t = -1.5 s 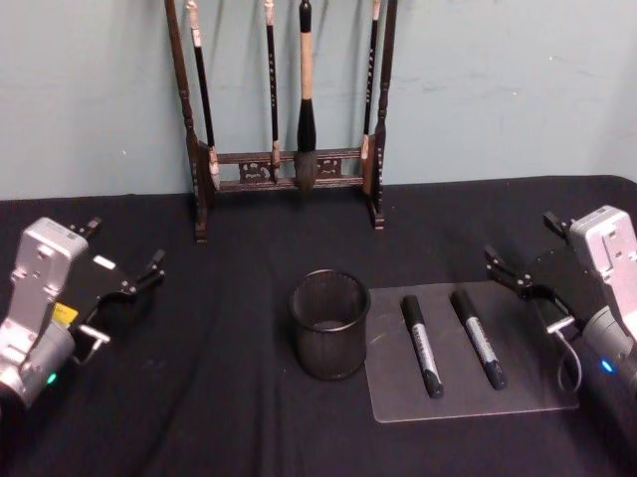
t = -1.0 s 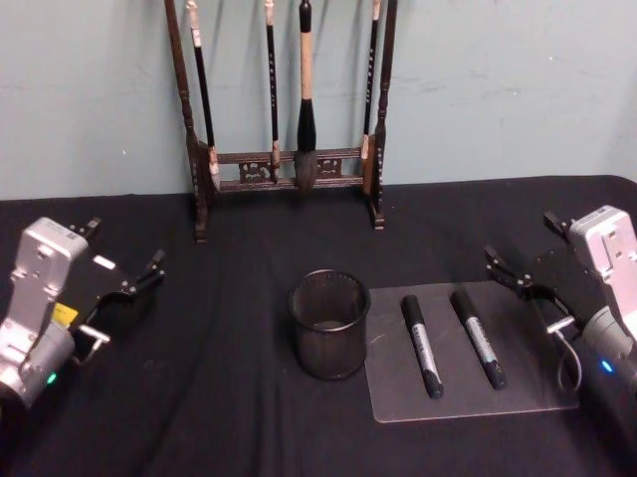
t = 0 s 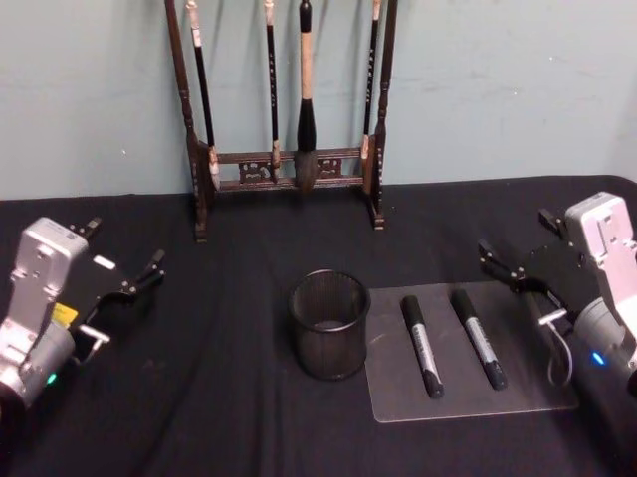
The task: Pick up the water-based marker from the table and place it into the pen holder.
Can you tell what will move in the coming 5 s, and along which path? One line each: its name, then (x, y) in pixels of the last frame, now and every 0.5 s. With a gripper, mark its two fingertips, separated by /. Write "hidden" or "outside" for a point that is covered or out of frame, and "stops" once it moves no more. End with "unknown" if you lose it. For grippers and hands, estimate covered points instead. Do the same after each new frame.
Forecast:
black marker with white label: (479, 339) (479, 339) (479, 339) (479, 339) (479, 339) (479, 339) (479, 339) (479, 339) (485, 339) (483, 321) (478, 300)
robot's right gripper: (487, 246)/(544, 217) (476, 259)/(534, 236) (462, 284)/(517, 264) (455, 296)/(509, 278) (449, 310)/(502, 293) (448, 316)/(501, 298) (448, 318)/(501, 301) (448, 318)/(500, 301) (464, 313)/(484, 306) (467, 312)/(481, 307) (460, 282)/(475, 277)

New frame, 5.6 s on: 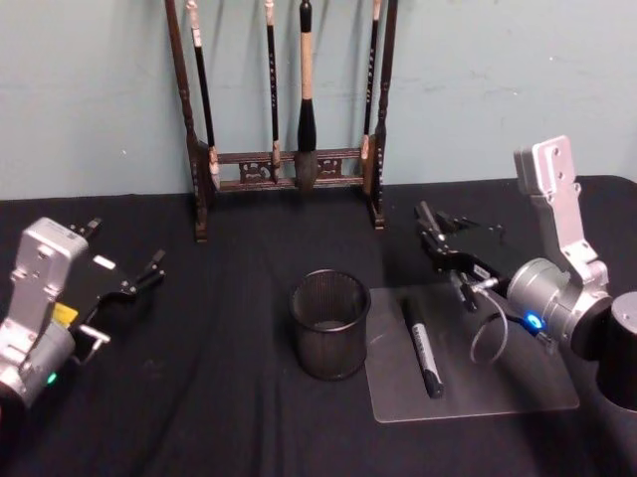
black marker with white label: (448, 256) (399, 238) (339, 242) (319, 247) (313, 250) (315, 284) (316, 310) (319, 311) stops
robot's right gripper: (426, 227)/(441, 222) (371, 208)/(385, 200) (312, 212)/(325, 202) (282, 221)/(294, 211) (283, 224)/(296, 214) (284, 224)/(296, 214) (273, 231)/(303, 206) (266, 237)/(311, 201) (293, 211)/(343, 176) (357, 197)/(414, 170) (387, 245)/(443, 222)

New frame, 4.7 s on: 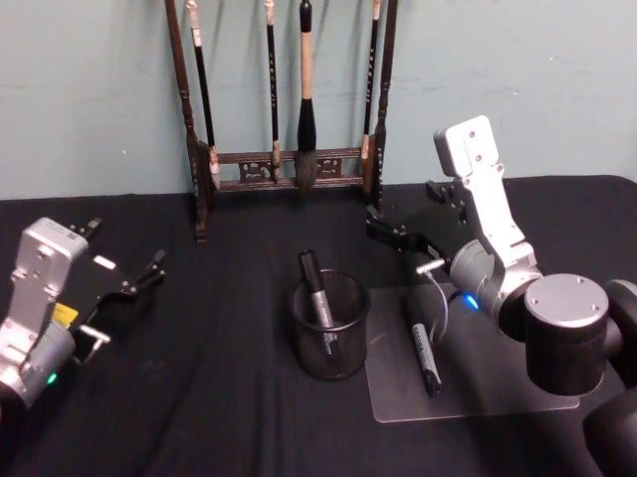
black marker with white label: (422, 346) (422, 346) (422, 346) (422, 346) (422, 346) (422, 346) (422, 346) (422, 346) (426, 345) (434, 343) (435, 338)
robot's right gripper: (374, 213)/(431, 189) (393, 263)/(449, 242) (395, 290)/(451, 273) (394, 303)/(449, 286) (391, 312)/(445, 295) (391, 315)/(445, 298) (389, 317)/(444, 299) (390, 316)/(444, 299) (400, 312)/(432, 302) (410, 310)/(424, 305) (410, 308)/(424, 304)

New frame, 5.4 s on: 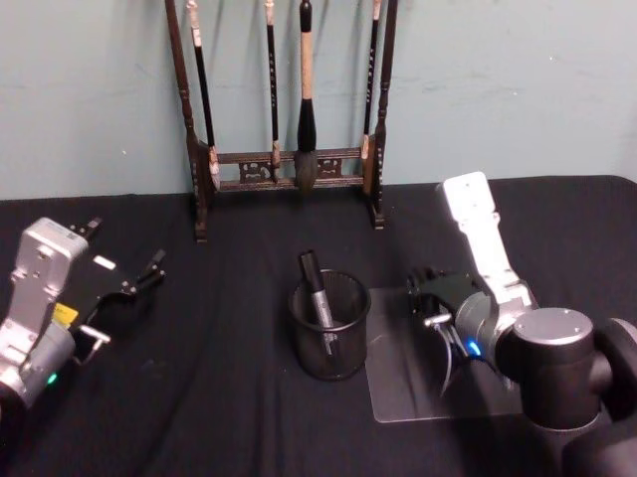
black marker with white label: (441, 317) (409, 283) (377, 249) (342, 232) (318, 240) (320, 256) (329, 284) (333, 301) (330, 302) stops
robot's right gripper: (418, 279)/(432, 275) (407, 216)/(422, 213) (357, 181)/(371, 177) (313, 186)/(327, 180) (288, 195)/(302, 189) (292, 197)/(305, 193) (292, 197)/(306, 192) (281, 200)/(313, 188) (270, 205)/(325, 185) (288, 187)/(345, 168) (357, 179)/(413, 163)

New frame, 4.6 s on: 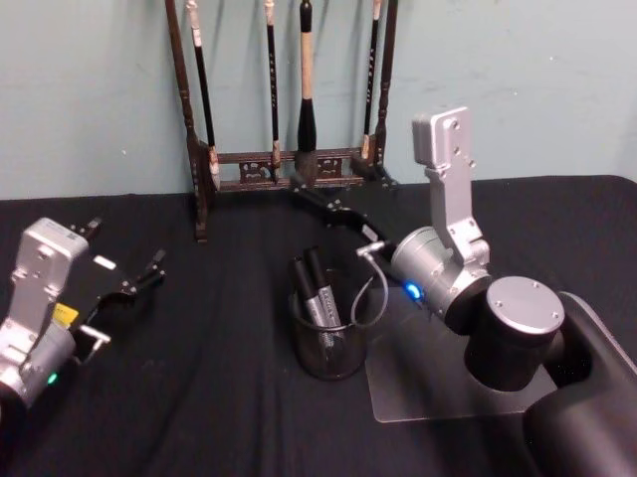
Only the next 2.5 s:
robot's right gripper: (297, 181)/(354, 162) (368, 186)/(424, 171) (404, 237)/(458, 224) stops

